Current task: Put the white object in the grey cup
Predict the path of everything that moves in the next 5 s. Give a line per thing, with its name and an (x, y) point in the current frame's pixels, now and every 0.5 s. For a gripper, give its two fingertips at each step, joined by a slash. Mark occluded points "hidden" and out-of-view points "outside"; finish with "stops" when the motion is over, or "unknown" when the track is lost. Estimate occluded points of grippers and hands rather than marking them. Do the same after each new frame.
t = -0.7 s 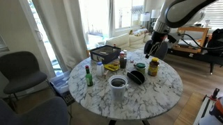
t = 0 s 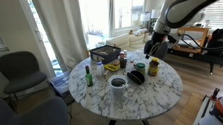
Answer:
gripper: (153, 55)/(147, 58) (152, 54)/(146, 58) (138, 62)/(131, 65) (134, 72)/(127, 75) (130, 77)/(123, 81) (130, 75)/(124, 80) (129, 71)/(124, 77) (127, 74)/(124, 79) (125, 76)/(122, 80) (122, 73)/(119, 78) (123, 76)/(120, 81)

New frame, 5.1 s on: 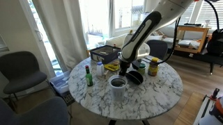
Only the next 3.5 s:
small white object: hidden hidden hidden (117, 74) (118, 78) (119, 82) (120, 84) (120, 84)
gripper: (123, 77)/(120, 81) (123, 82)/(120, 85) (123, 81)/(122, 83) (118, 73)/(117, 74) (120, 69)/(119, 71) (118, 73)/(118, 76) (120, 67)/(119, 72) (124, 69)/(124, 73)

